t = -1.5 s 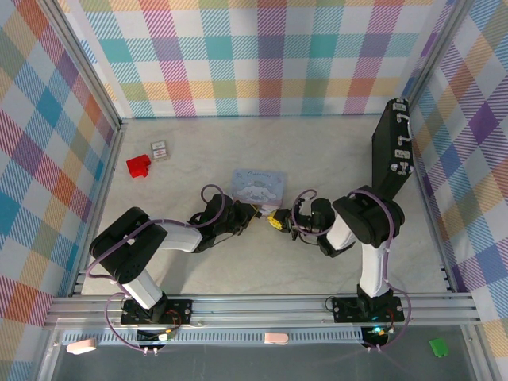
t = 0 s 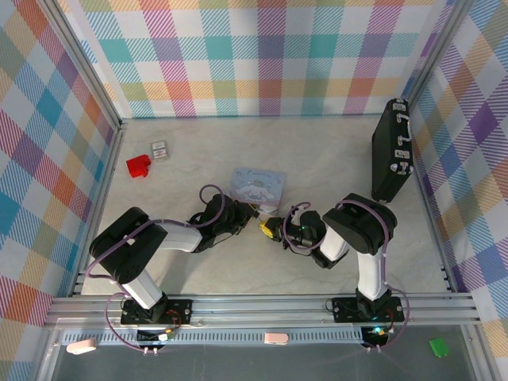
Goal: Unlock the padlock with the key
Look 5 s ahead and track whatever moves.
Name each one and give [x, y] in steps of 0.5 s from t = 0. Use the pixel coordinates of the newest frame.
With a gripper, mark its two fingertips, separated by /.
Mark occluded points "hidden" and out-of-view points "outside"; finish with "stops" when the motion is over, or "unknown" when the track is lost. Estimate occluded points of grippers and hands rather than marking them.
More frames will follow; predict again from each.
small black padlock: [256, 212] [257, 212] [259, 212] [261, 212] [265, 211] stops
small silver key: [260, 221] [262, 221] [264, 220] [266, 219] stops
robot's left gripper: [254, 212]/[255, 211] [256, 213]/[257, 212] [258, 212]/[258, 211] [260, 211]/[261, 210] [264, 210]/[265, 209] [267, 215]/[268, 214] stops
robot's right gripper: [261, 224]/[261, 225] [263, 225]/[263, 225] [266, 224]/[266, 224] [268, 222]/[268, 222] [272, 220]/[272, 220] [271, 224]/[271, 224] stops

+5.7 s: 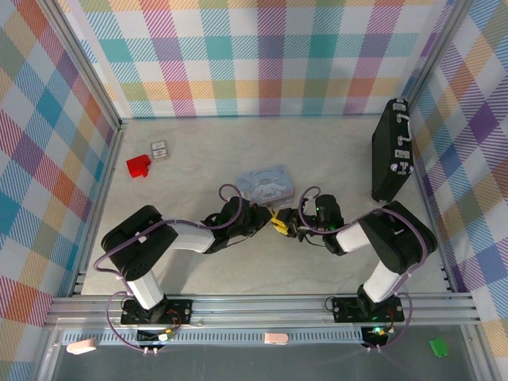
blue cartoon tin box: [265, 188] [266, 191] [266, 191] [264, 191] [264, 194] [262, 197] stops
small black padlock: [270, 212] [271, 215] [270, 215] [269, 216] [266, 218] [262, 221] stops
small silver key: [271, 220] [274, 225] [273, 225] [272, 225] [270, 228] [266, 231] stops
robot's left gripper: [271, 215]/[272, 215] [271, 219]/[272, 218] [272, 218]/[273, 217] [270, 219]/[271, 218] [269, 222]/[269, 221] [261, 222]/[262, 221] stops
robot's right gripper: [273, 217]/[274, 222] [275, 220]/[278, 225] [274, 225]/[275, 227] [274, 225]/[274, 225] [274, 223]/[275, 225] [278, 226]/[286, 221] [266, 242]/[273, 230] [266, 237]/[270, 229] [263, 233]/[266, 227] stops

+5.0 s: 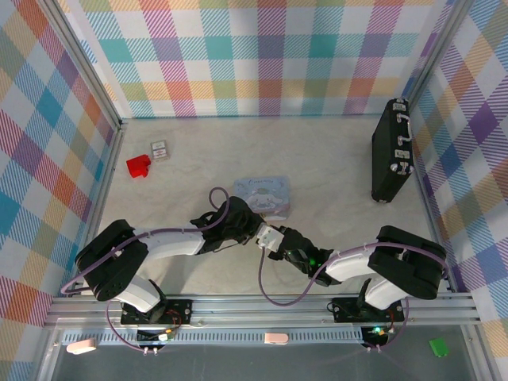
blue cartoon tin box: [262, 199] [261, 196] [258, 196] [254, 199] [251, 200] [253, 196] [253, 196] [253, 196] [255, 196] [252, 196] [249, 195]
small black padlock: [260, 221] [259, 218] [256, 219] [247, 222] [240, 225] [246, 224] stops
small silver key: [262, 230] [262, 227] [259, 230] [247, 234] [237, 235] [245, 234] stops
robot's left gripper: [262, 223]/[263, 222] [262, 215]/[263, 214] [258, 221]/[259, 220] [245, 226]/[247, 226] [236, 228]/[237, 229] [246, 226]/[247, 226] [236, 219]/[250, 222] [209, 191]/[225, 187] [225, 195]/[236, 192] [222, 207]/[231, 202] [220, 207]/[229, 201]
robot's right gripper: [265, 230]/[266, 228] [265, 222]/[265, 222] [264, 225]/[276, 223] [280, 220]/[295, 221] [277, 228]/[292, 230] [278, 227]/[293, 230] [277, 228]/[291, 231] [253, 227]/[265, 229] [251, 223]/[263, 224] [260, 212]/[269, 212] [252, 225]/[258, 226]

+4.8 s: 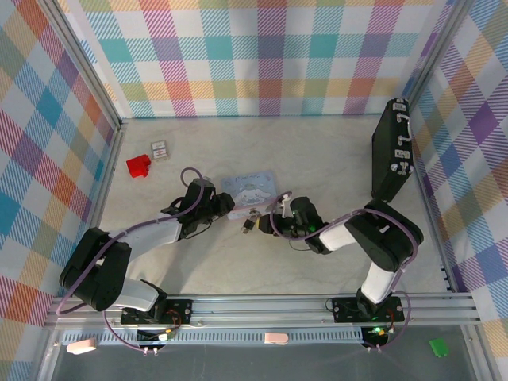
blue cartoon tin box: [250, 195] [247, 194] [245, 194] [244, 194] [245, 194] [248, 195] [250, 194] [251, 194] [252, 192] [258, 180] [264, 163]
small black padlock: [250, 222] [247, 221] [243, 221] [241, 220] [246, 221] [252, 218] [255, 216] [259, 214] [267, 212] [286, 214] [293, 227]
small silver key: [245, 231] [243, 231] [240, 229] [236, 228] [242, 229] [247, 225] [249, 223] [253, 221] [261, 220] [280, 224] [290, 238]
robot's left gripper: [221, 207]/[230, 202] [219, 207]/[228, 201] [218, 209]/[227, 203] [218, 211]/[226, 205] [219, 212]/[227, 206] [224, 214]/[232, 208] [228, 213]/[236, 207] [228, 214]/[236, 207] [228, 211]/[237, 204] [240, 195]/[250, 190] [244, 173]/[254, 169]
robot's right gripper: [257, 223]/[264, 223] [249, 223]/[255, 223] [244, 221]/[250, 221] [244, 219]/[246, 219] [250, 221]/[251, 221] [257, 218]/[257, 218] [260, 216]/[260, 216] [264, 214]/[264, 214] [272, 210]/[272, 210] [293, 215]/[294, 216] [296, 227]/[297, 227]

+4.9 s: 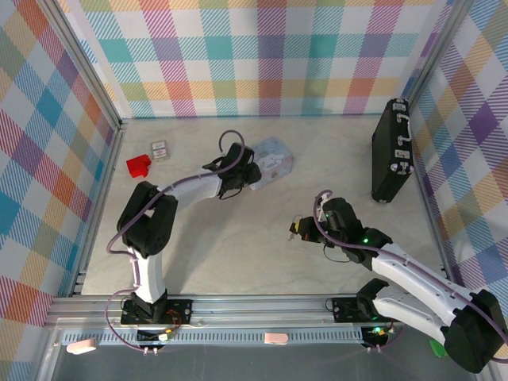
small black padlock: [294, 225] [287, 232] [279, 238] [273, 239] [270, 237] [270, 237] [274, 237] stops
small silver key: [291, 237] [285, 242] [278, 248] [273, 250] [270, 248] [270, 248] [273, 249] stops
robot's left gripper: [244, 178]/[254, 174] [240, 168]/[253, 164] [205, 193]/[222, 191] [183, 213]/[201, 211] [181, 211]/[199, 210] [179, 211]/[197, 209] [178, 210]/[196, 208] [176, 210]/[195, 209] [151, 214]/[181, 207] [144, 195]/[175, 186] [155, 189]/[183, 186]
robot's right gripper: [298, 226]/[299, 226] [291, 231]/[291, 231] [284, 238]/[284, 238] [274, 237]/[274, 237] [273, 237]/[273, 237] [273, 236]/[274, 236] [274, 235]/[279, 236] [278, 231]/[286, 232] [319, 204]/[345, 206] [346, 189]/[378, 194] [341, 194]/[370, 196]

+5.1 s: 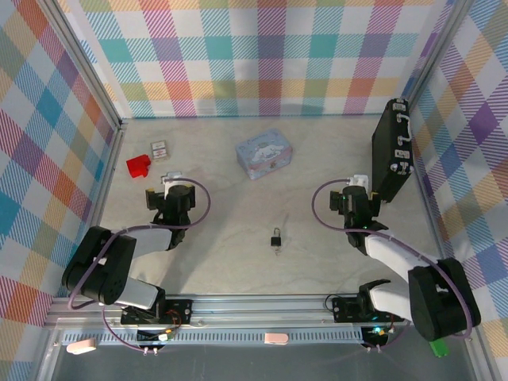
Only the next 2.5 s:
robot's right gripper: [341, 192]/[370, 194] [341, 184]/[370, 186] [336, 184]/[362, 184] stops

